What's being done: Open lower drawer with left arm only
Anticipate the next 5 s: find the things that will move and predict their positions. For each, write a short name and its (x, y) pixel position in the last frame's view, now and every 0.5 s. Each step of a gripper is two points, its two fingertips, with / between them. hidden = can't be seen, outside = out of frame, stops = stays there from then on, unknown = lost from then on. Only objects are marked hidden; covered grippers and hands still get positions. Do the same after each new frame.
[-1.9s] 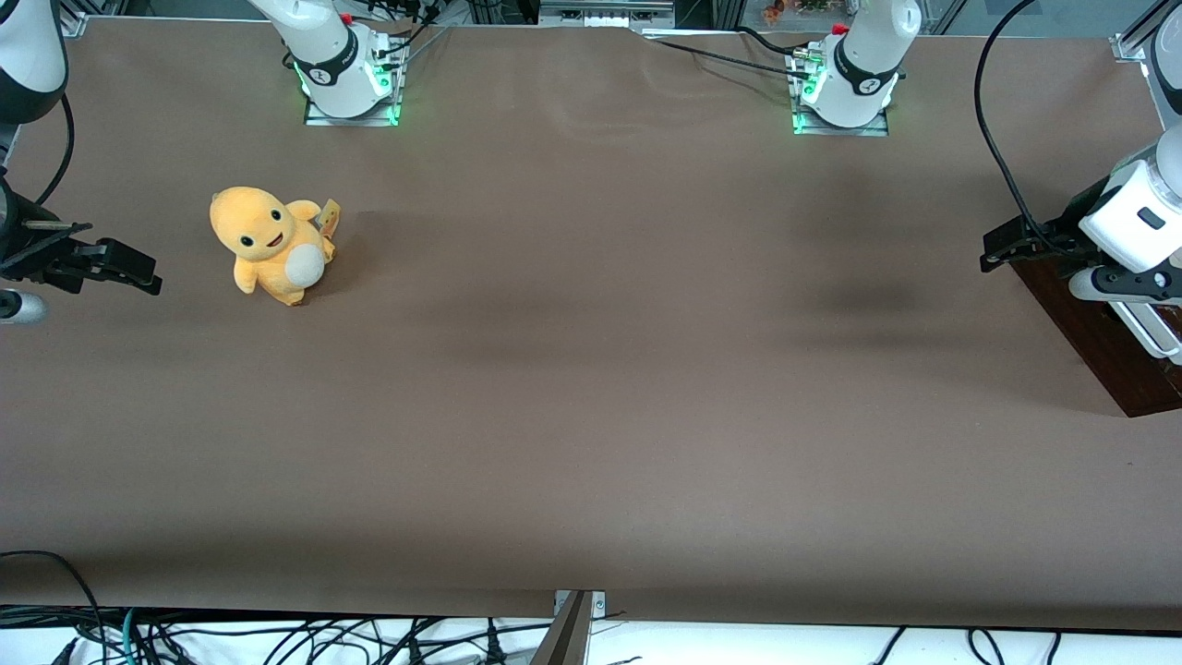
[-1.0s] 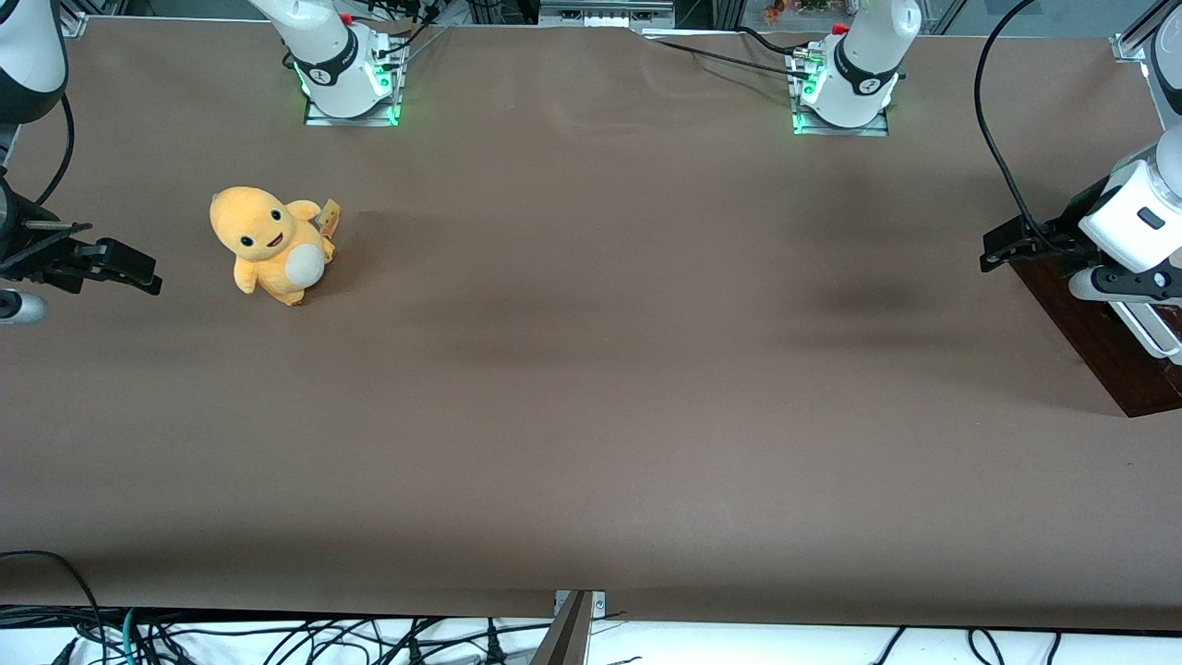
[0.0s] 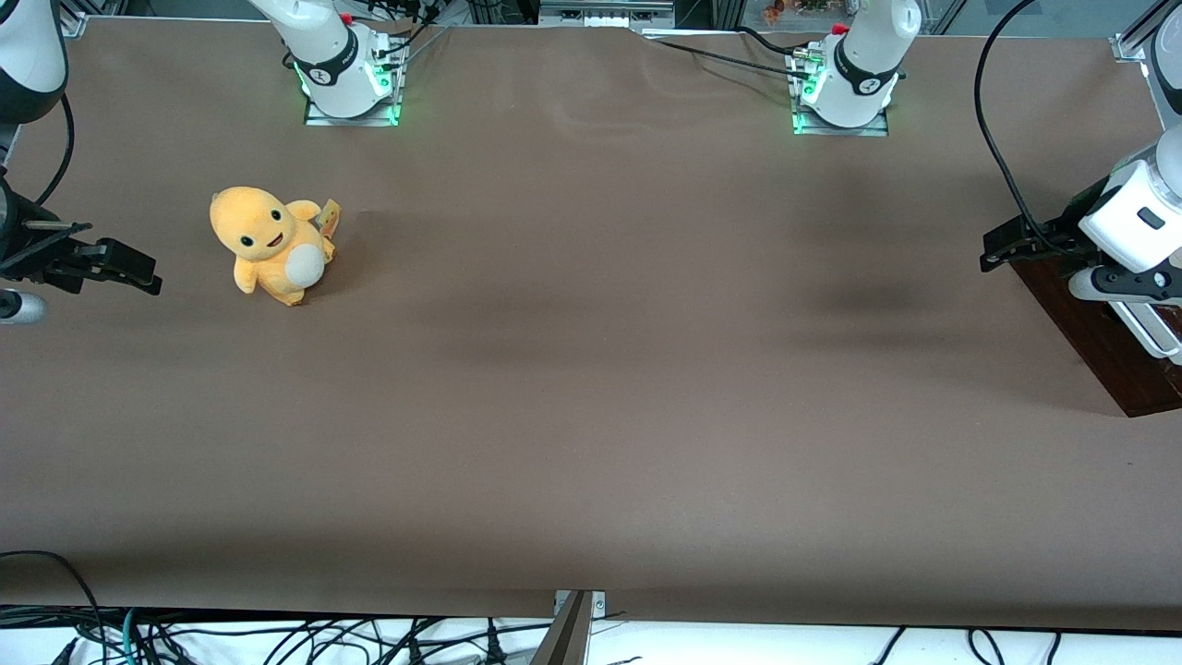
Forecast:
gripper: (984, 265)/(1054, 269) (984, 265)/(1054, 269) (986, 265)/(1056, 269) (978, 275)/(1045, 274) (973, 293)/(1040, 282) (984, 289)/(1053, 277) (1015, 292)/(1081, 286) (1041, 299)/(1102, 297) (1067, 295)/(1127, 295) (1079, 295)/(1137, 297) (1098, 297)/(1149, 299)

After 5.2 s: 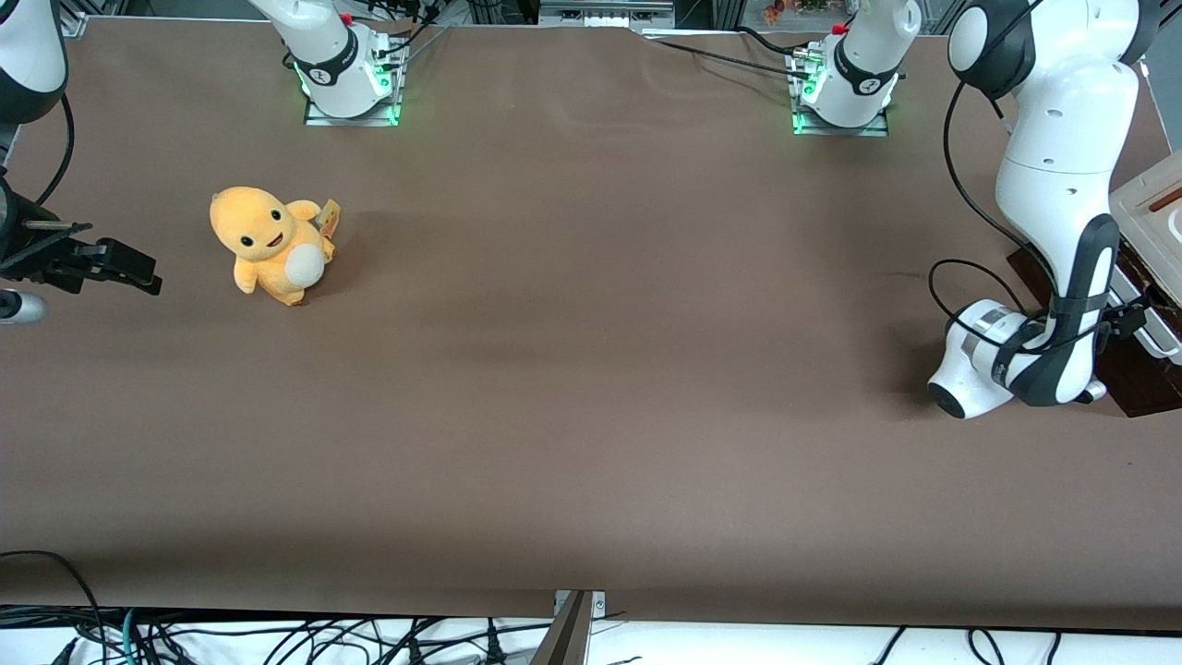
wooden lower drawer with white handle: (1160, 318) (1155, 318) (1152, 318) (1148, 318) (1140, 318) (1131, 318) (1127, 318) (1125, 319) stops
gripper: (1103, 297)/(1146, 299) (1118, 300)/(1136, 301) (1117, 301)/(1133, 302) (1108, 307)/(1124, 308) (1095, 313)/(1111, 314) (1081, 316)/(1097, 317) (1075, 319)/(1090, 320) (1070, 321)/(1085, 322) (1068, 322)/(1083, 323) (1060, 325)/(1075, 326) (1036, 323)/(1066, 325)

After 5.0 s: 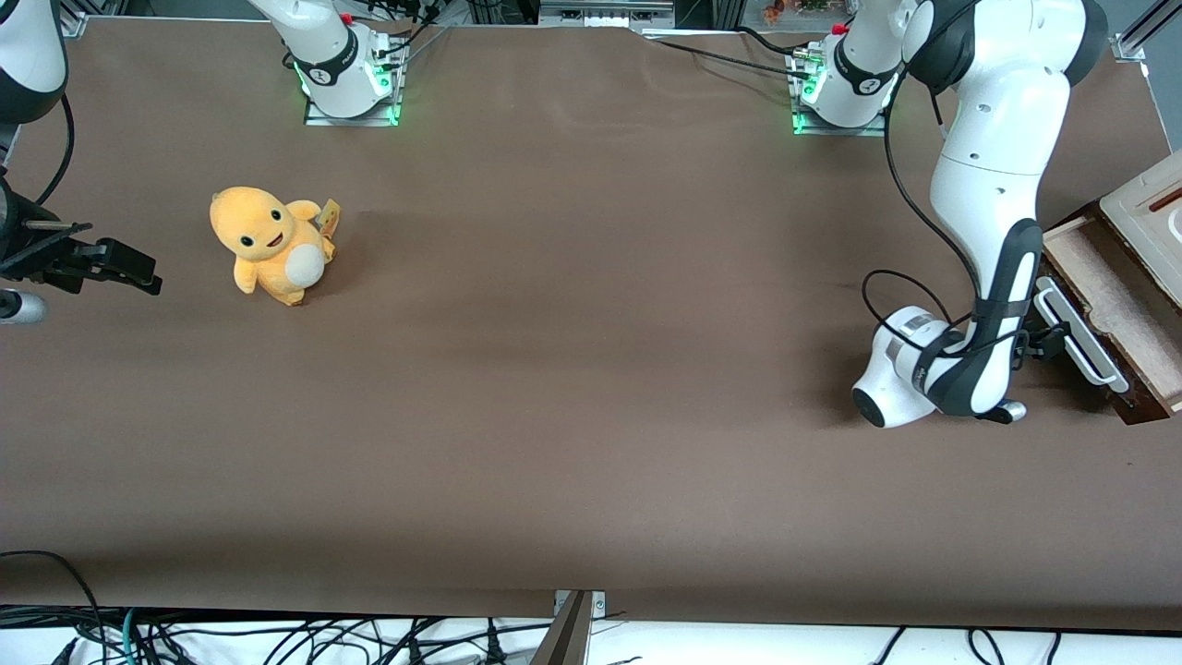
gripper: (1035, 323)/(1066, 325) (992, 332)/(1045, 332) (936, 337)/(995, 328) (893, 337)/(954, 321) (905, 348)/(966, 331) (920, 343)/(984, 339) (956, 318)/(1024, 321) (979, 280)/(1052, 286) (988, 253)/(1062, 262) (977, 246)/(1050, 256) (988, 247)/(1061, 255)

